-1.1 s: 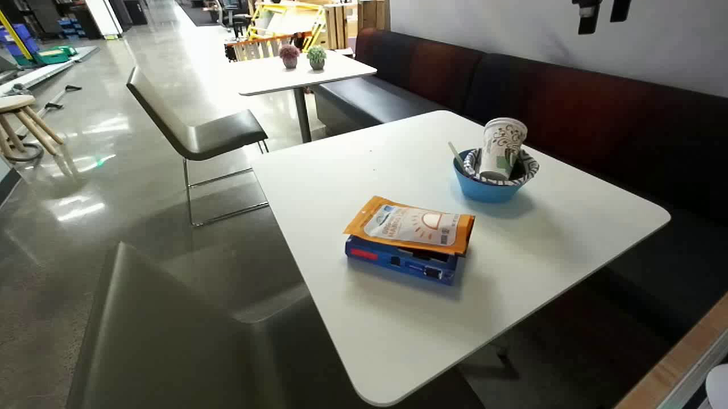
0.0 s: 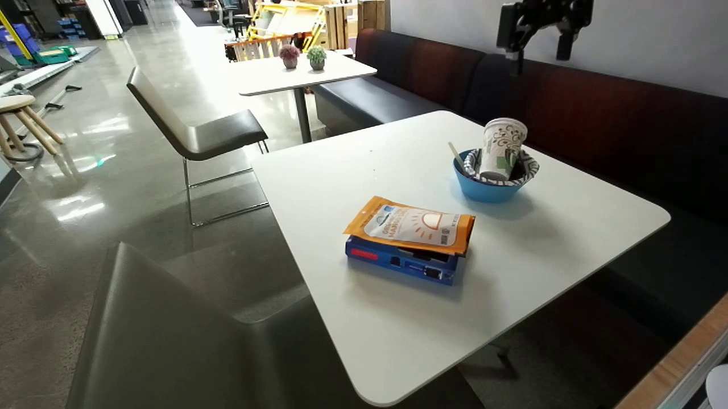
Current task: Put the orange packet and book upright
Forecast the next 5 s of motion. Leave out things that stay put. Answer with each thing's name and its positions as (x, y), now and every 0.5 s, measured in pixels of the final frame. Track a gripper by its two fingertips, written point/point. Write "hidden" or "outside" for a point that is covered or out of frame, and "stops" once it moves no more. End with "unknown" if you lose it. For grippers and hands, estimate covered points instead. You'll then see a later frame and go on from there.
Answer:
blue book-like box: (404, 249) (404, 249) (404, 249) (404, 249) (404, 249) (404, 249) (404, 249) (405, 249) (411, 248) (419, 244) (428, 240)
gripper: (561, 60)/(518, 74) (493, 123)/(443, 130) (448, 160)/(400, 165) (401, 203)/(358, 214) (400, 198)/(358, 209) (387, 200)/(348, 213) (384, 208)/(349, 223) (393, 209)/(362, 226) (395, 214)/(374, 228) (388, 215)/(380, 221) (385, 216)/(383, 217)

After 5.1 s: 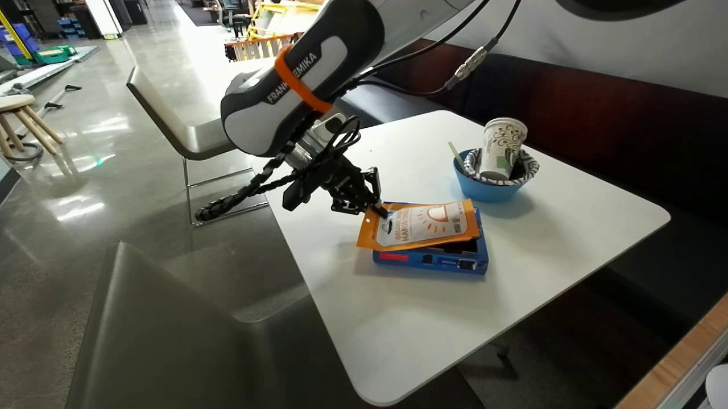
orange snack packet: (419, 225) (387, 214) (344, 182) (335, 164) (350, 161) (365, 158) (375, 162) (382, 165) stops
blue book-like box: (430, 239) (397, 228) (346, 199) (330, 180) (337, 170) (344, 161) (350, 161) stops
gripper: (385, 216)/(383, 217) (359, 208)/(357, 209) (313, 159)/(310, 160) (303, 122)/(300, 121) (330, 116)/(328, 114) (355, 116)/(352, 114) (368, 119)/(363, 116) (388, 131)/(363, 116) (384, 137)/(347, 118) (389, 120)/(349, 105) (429, 100)/(384, 90)

